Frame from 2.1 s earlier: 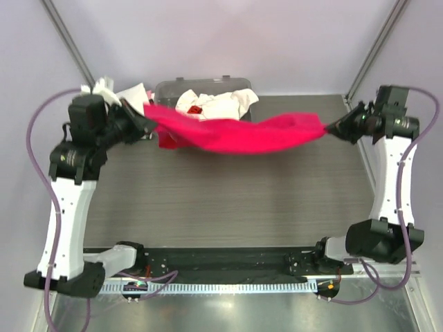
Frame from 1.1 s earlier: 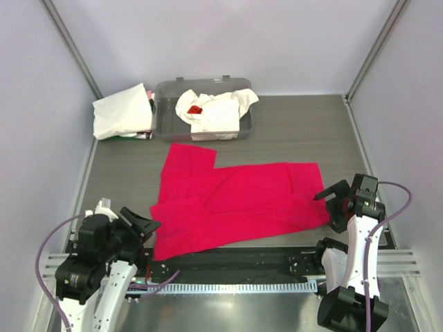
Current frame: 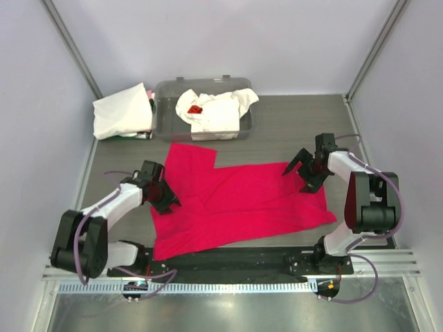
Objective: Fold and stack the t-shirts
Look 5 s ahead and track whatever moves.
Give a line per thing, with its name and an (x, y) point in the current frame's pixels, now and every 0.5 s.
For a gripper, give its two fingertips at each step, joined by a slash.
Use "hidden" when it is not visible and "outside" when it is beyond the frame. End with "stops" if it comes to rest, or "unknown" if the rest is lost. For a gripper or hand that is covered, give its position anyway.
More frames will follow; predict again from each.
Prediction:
red t-shirt: (234, 201) (239, 188) (239, 187) (239, 187) (239, 187) (239, 187) (239, 187) (239, 187) (240, 189) (244, 202) (248, 204)
robot's left gripper: (172, 210)/(180, 204) (177, 190)/(185, 185) (165, 195)/(179, 188) (152, 211)/(167, 201) (154, 208)/(169, 197) (155, 207)/(169, 197) (154, 207)/(169, 197) (162, 179)/(174, 170) (185, 200)/(197, 193) (178, 215)/(192, 207) (170, 170)/(186, 163)
robot's right gripper: (284, 175)/(300, 190) (295, 161)/(312, 174) (309, 157)/(327, 168) (312, 174)/(321, 179) (311, 179)/(318, 182) (314, 179)/(317, 181) (314, 181)/(317, 183) (298, 162)/(308, 168) (275, 181)/(284, 187) (281, 196)/(293, 205) (281, 180)/(294, 189)

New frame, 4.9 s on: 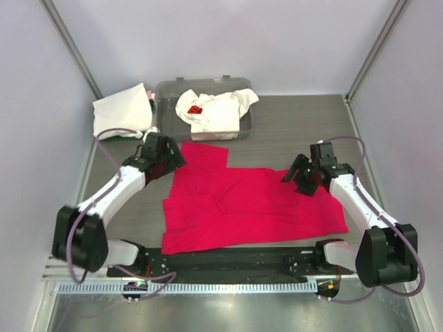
red t-shirt: (248, 204) (248, 204) (248, 204) (249, 205) (251, 207) (251, 207) (251, 207) (253, 207) (254, 212) (253, 215) (253, 217)
robot's left gripper: (168, 170)/(185, 162) (178, 157)/(193, 152) (188, 155)/(189, 154) (184, 150)/(184, 150) (186, 168)/(187, 168) (185, 177)/(186, 177) (185, 178)/(185, 178) (185, 172)/(185, 172) (182, 208)/(182, 208) (181, 224)/(181, 224) (173, 226)/(173, 226)
robot's right gripper: (282, 181)/(295, 190) (278, 181)/(291, 189) (279, 180)/(292, 188) (312, 157)/(323, 167) (323, 160)/(333, 170) (322, 163)/(329, 168) (323, 163)/(323, 164) (325, 160)/(325, 160) (331, 182)/(331, 182) (338, 183)/(338, 183) (341, 184)/(341, 184)

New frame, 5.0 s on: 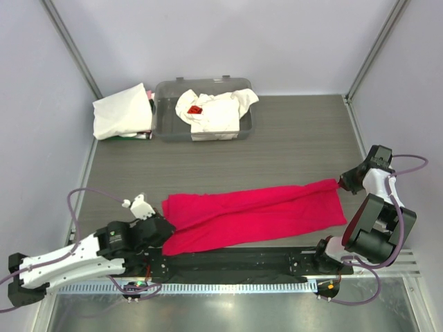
red t-shirt: (253, 217) (253, 217) (253, 216) (254, 209) (253, 202) (249, 203) (249, 203) (249, 203) (249, 203) (249, 203) (246, 182)
clear grey plastic bin: (204, 109) (204, 109) (204, 109) (204, 109) (204, 109) (204, 109) (206, 108) (277, 110) (310, 112) stops
crumpled white t-shirt with red print: (215, 113) (215, 113) (215, 113) (215, 113) (215, 113) (216, 112) (217, 111) (282, 114) (316, 116) stops
robot's left gripper: (174, 227)/(174, 227) (171, 238)/(179, 233) (181, 229)/(196, 222) (196, 198)/(208, 191) (222, 156)/(235, 152) (176, 149)/(196, 143) (156, 198)/(175, 192) (158, 202)/(177, 197) (152, 204)/(171, 199) (144, 194)/(163, 191) (137, 193)/(157, 188)
robot's right gripper: (341, 184)/(341, 184) (335, 178)/(344, 196) (288, 163)/(306, 175) (267, 191)/(286, 197) (240, 215)/(261, 221) (247, 129)/(268, 136) (251, 129)/(253, 130) (317, 130)/(326, 134) (289, 105)/(312, 112) (209, 165)/(229, 163) (196, 133)/(214, 136)

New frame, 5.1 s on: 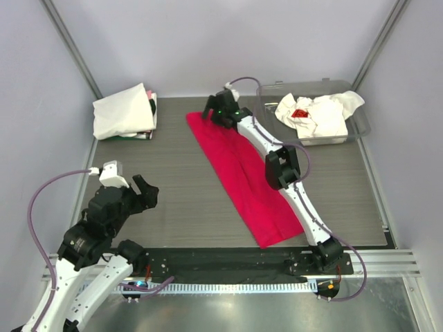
red t-shirt: (246, 177) (250, 163) (250, 163) (250, 163) (247, 165) (240, 170) (240, 172) (239, 172) (241, 176) (240, 160) (239, 152)
robot's left gripper: (137, 192)/(158, 188) (139, 192)/(159, 187) (187, 200)/(203, 195) (228, 222)/(241, 219) (241, 218)/(241, 218) (220, 225)/(221, 225) (206, 238)/(217, 232) (214, 235)/(221, 232) (232, 236)/(232, 236) (218, 204)/(218, 203) (216, 167)/(216, 167)
robot's right gripper: (203, 117)/(218, 123) (213, 98)/(228, 108) (251, 107)/(273, 116) (280, 191)/(301, 201) (278, 213)/(296, 222) (260, 223)/(276, 229) (254, 235)/(266, 239) (261, 239)/(263, 240) (268, 239)/(268, 239) (273, 199)/(273, 199) (269, 161)/(269, 161)

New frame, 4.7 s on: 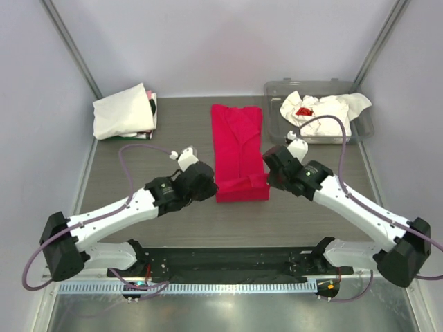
robot's left gripper: (216, 186)/(216, 186) (216, 161)/(216, 160) (219, 157)/(220, 156) (206, 141)/(214, 138) (218, 190)/(227, 187) (214, 192)/(221, 190) (207, 192)/(215, 191) (231, 182)/(234, 181) (228, 192)/(230, 191) (212, 205)/(222, 202) (207, 209)/(217, 205)
robot's right gripper: (273, 178)/(273, 178) (267, 157)/(267, 157) (262, 152)/(263, 153) (257, 134)/(272, 138) (260, 188)/(274, 192) (259, 187)/(272, 191) (266, 189)/(276, 192) (260, 180)/(260, 180) (259, 192)/(259, 192) (263, 196)/(277, 201) (266, 201)/(277, 205)

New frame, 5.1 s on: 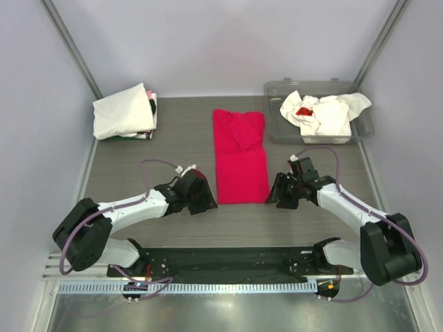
red t-shirt: (240, 157) (240, 157) (240, 157) (240, 157) (240, 157) (241, 160) (239, 173) (235, 184) (232, 195) (224, 192) (221, 183)
robot's left gripper: (207, 209)/(217, 206) (212, 207)/(220, 203) (216, 203)/(222, 200) (219, 201)/(222, 199) (220, 200)/(221, 200) (220, 203)/(220, 203) (225, 225)/(225, 225) (229, 240)/(230, 240) (213, 202)/(214, 202) (196, 181)/(196, 181) (190, 167)/(190, 167)
robot's right gripper: (266, 201)/(276, 205) (263, 200)/(270, 203) (261, 200)/(266, 202) (260, 198)/(267, 202) (264, 200)/(268, 202) (268, 204)/(268, 204) (272, 219)/(272, 219) (279, 215)/(279, 216) (267, 186)/(268, 186) (250, 164)/(250, 164) (240, 152)/(240, 152)

